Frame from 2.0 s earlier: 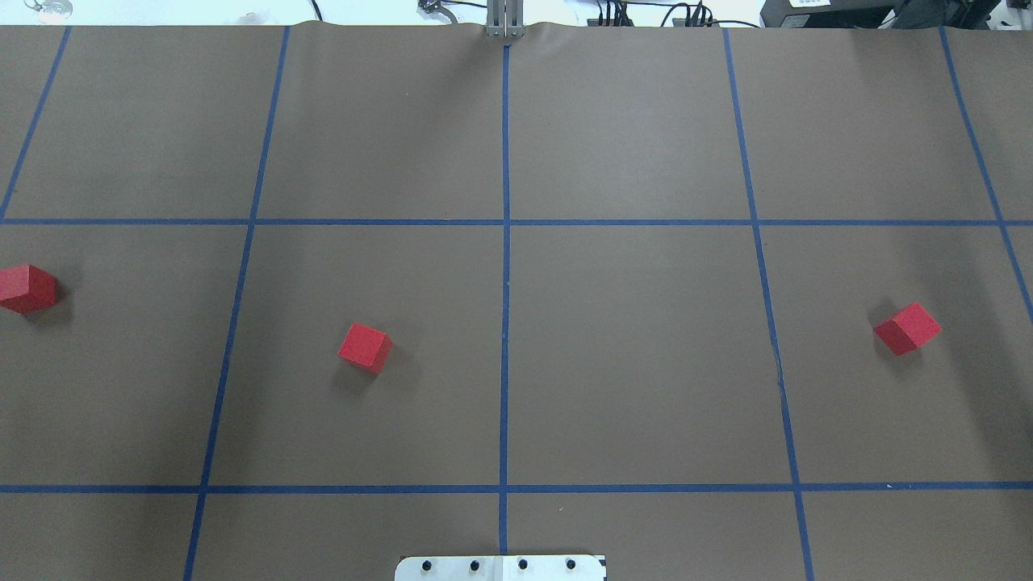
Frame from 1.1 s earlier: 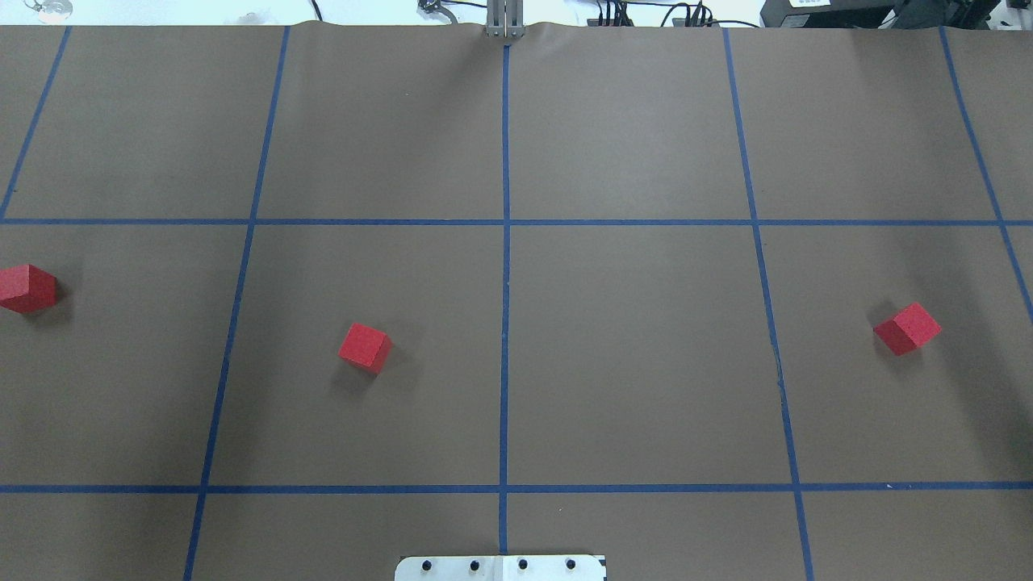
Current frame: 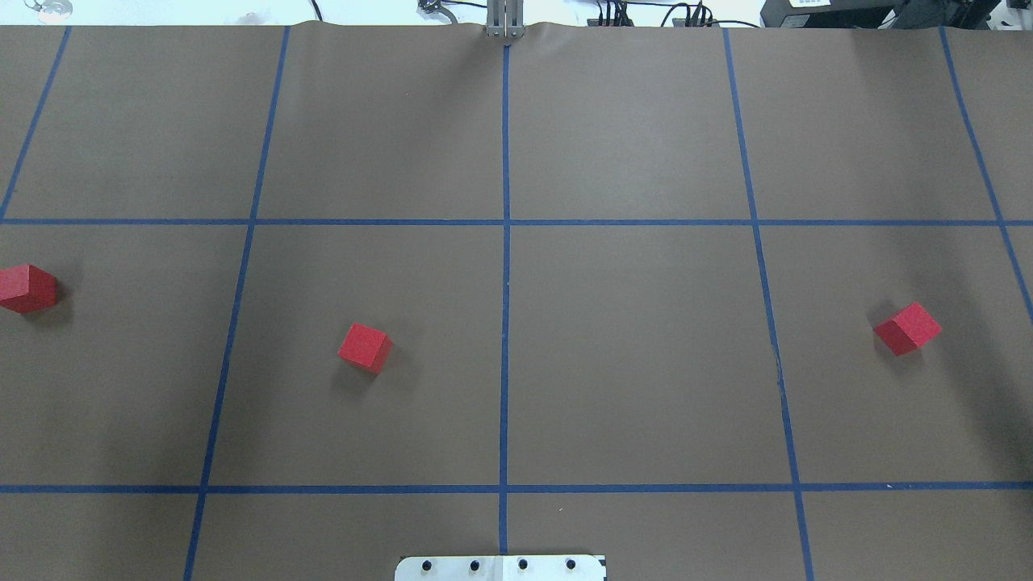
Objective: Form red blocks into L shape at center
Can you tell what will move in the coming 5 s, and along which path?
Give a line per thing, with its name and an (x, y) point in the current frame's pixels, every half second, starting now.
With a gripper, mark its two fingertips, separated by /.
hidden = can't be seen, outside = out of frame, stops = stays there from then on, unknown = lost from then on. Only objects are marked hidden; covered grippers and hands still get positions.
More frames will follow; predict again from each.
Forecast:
red cube: (907, 329) (907, 329) (907, 329) (906, 329) (905, 329) (882, 314) (831, 278) (707, 253) (564, 287) (499, 319) (496, 331)
robot's right gripper: outside (1031, 246)/outside (929, 307)/(974, 280) (916, 345)/(962, 320) (895, 350)/(940, 325) (895, 348)/(921, 334) (834, 303)/(861, 292) (689, 261)/(722, 257) (528, 291)/(564, 294) (474, 332)/(509, 336) (476, 339)/(512, 341)

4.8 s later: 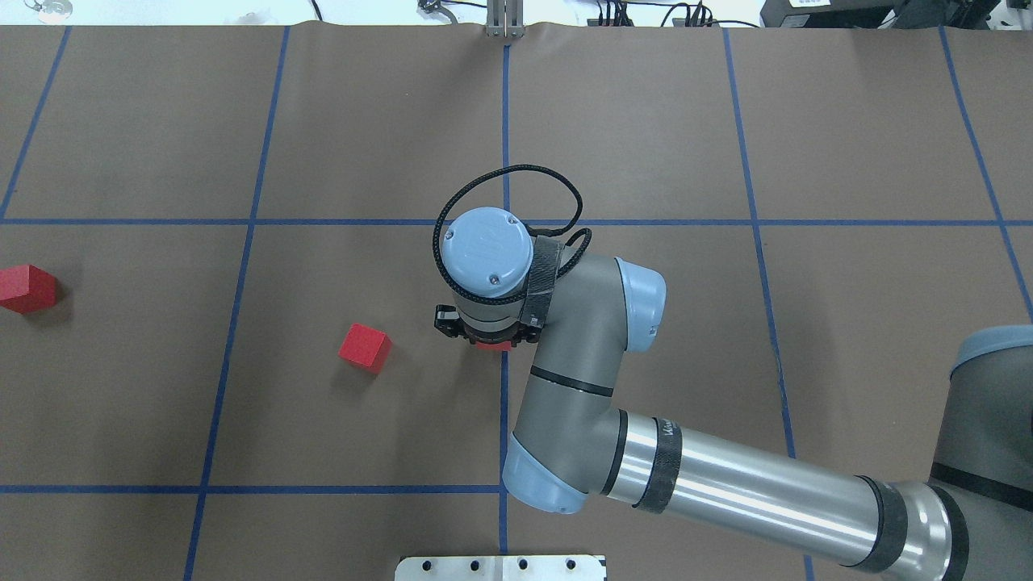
robot's left gripper: outside outside outside outside outside outside outside (95, 182)/(139, 210) (257, 262)/(303, 284) (329, 318)/(385, 334) (334, 327)/(390, 345)
robot's right gripper: (474, 339)/(510, 342) (481, 341)/(516, 342) (484, 342)/(522, 343) (475, 336)/(527, 337) (514, 263)/(579, 265) (684, 149)/(751, 146) (903, 116)/(969, 99) outside outside stops

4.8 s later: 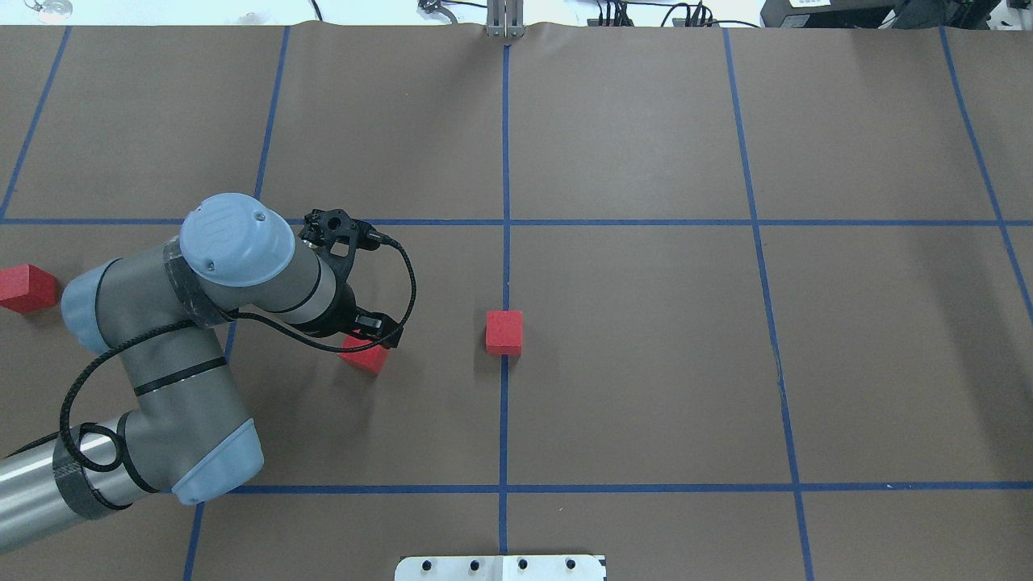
red cube: (365, 347) (365, 347) (365, 347) (365, 347) (365, 348) (370, 340) (398, 313) (464, 279) (481, 285) (498, 291) (515, 297)
robot's left gripper: (334, 325)/(390, 342) (341, 338)/(397, 357) (350, 343)/(400, 360) (354, 345)/(398, 360) (353, 342)/(396, 356) (358, 337)/(390, 347) (374, 307)/(409, 316) (448, 273)/(484, 278) (492, 265)/(528, 268) (503, 292)/(537, 294) (501, 293)/(536, 294)

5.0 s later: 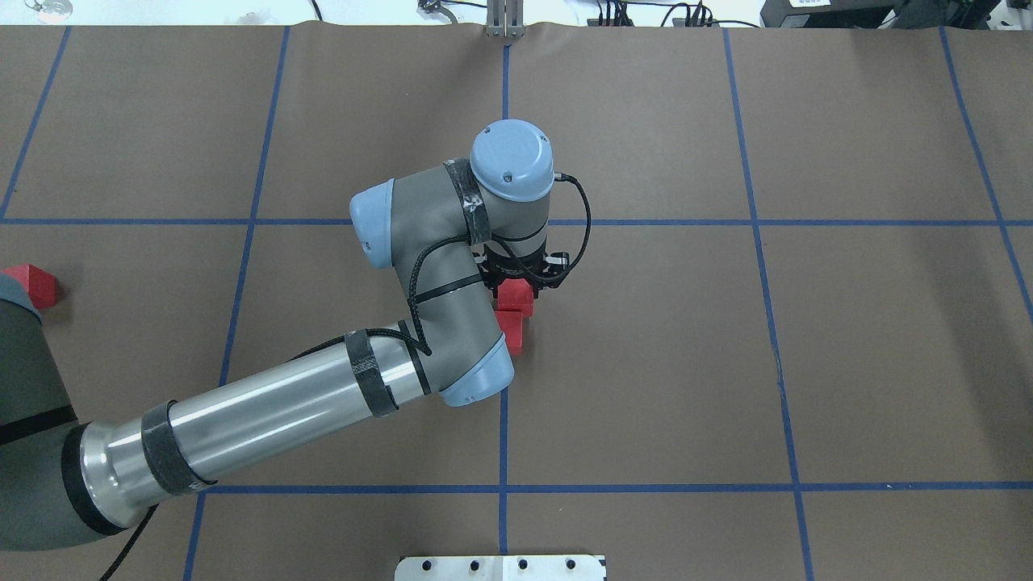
robot's left gripper: (502, 294)/(536, 294) (497, 289)/(531, 289) (491, 292)/(526, 292) (492, 292)/(526, 293) (491, 293)/(526, 293) (491, 293)/(525, 293) (480, 290)/(530, 291) (469, 268)/(530, 275) (335, 261)/(390, 283) (154, 233)/(197, 268) (23, 220)/(48, 266)

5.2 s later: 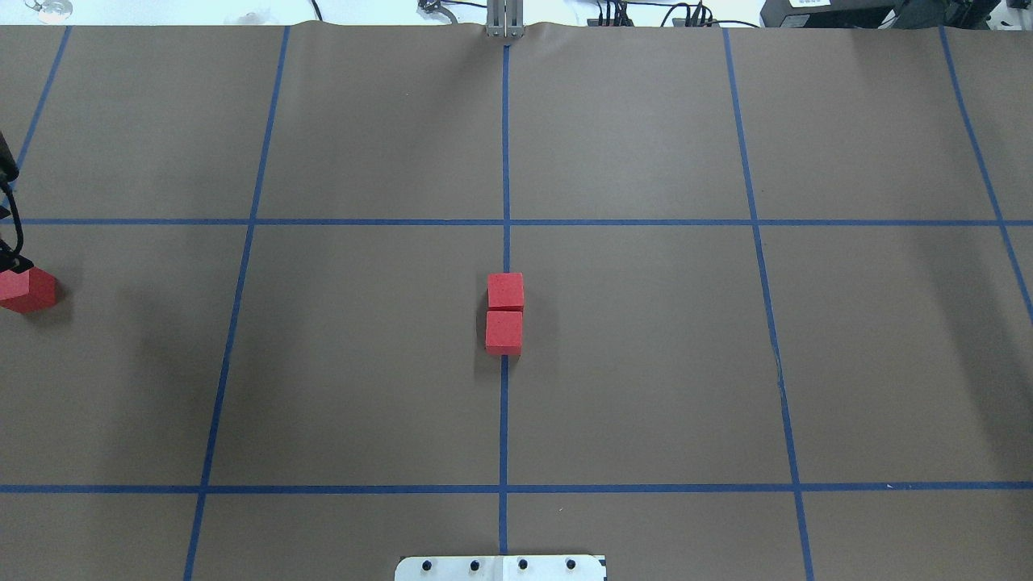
red cube: (26, 289) (26, 289) (26, 289) (26, 289) (26, 289) (31, 285) (64, 261) (97, 236) (178, 176) (284, 186) (369, 223)
robot's left gripper: (3, 230)/(18, 279) outside outside outside/(1, 311) (5, 272)/(14, 321) (17, 280)/(24, 321) (30, 280)/(35, 309) (99, 225)/(106, 252) (171, 150)/(179, 181) (284, 177)/(290, 209) (359, 208)/(365, 241)

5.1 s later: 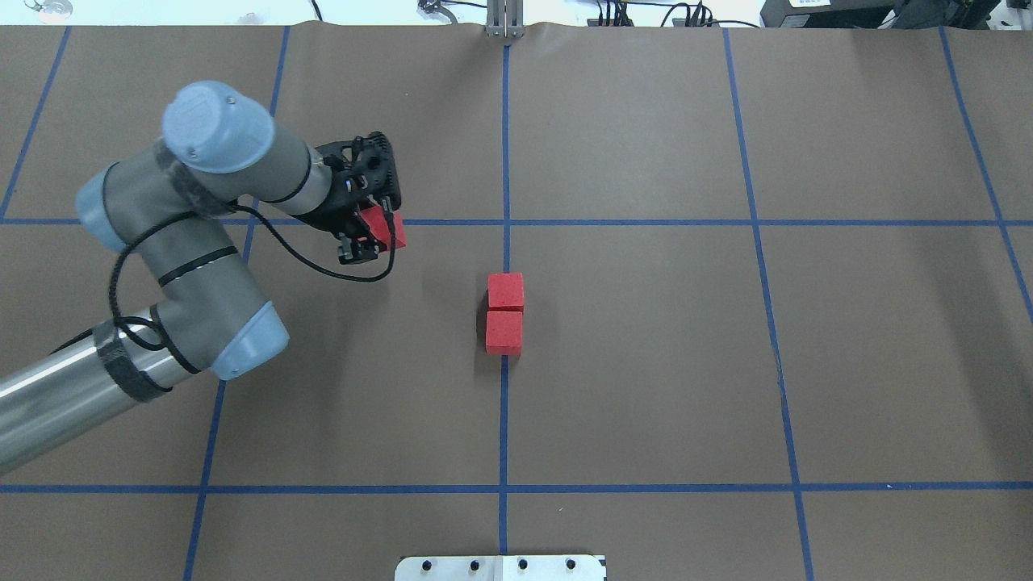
red cube: (383, 229) (446, 249) (452, 268) (454, 286) (461, 292) (467, 298) stops
robot's left gripper: (377, 215)/(382, 247) (448, 235)/(447, 267) (458, 258)/(456, 290) (456, 273)/(455, 304) (465, 285)/(465, 317) (468, 286)/(468, 318) (469, 286)/(469, 318) (468, 287)/(468, 319) (468, 287)/(467, 319) (473, 289)/(474, 320) (476, 288)/(478, 319)

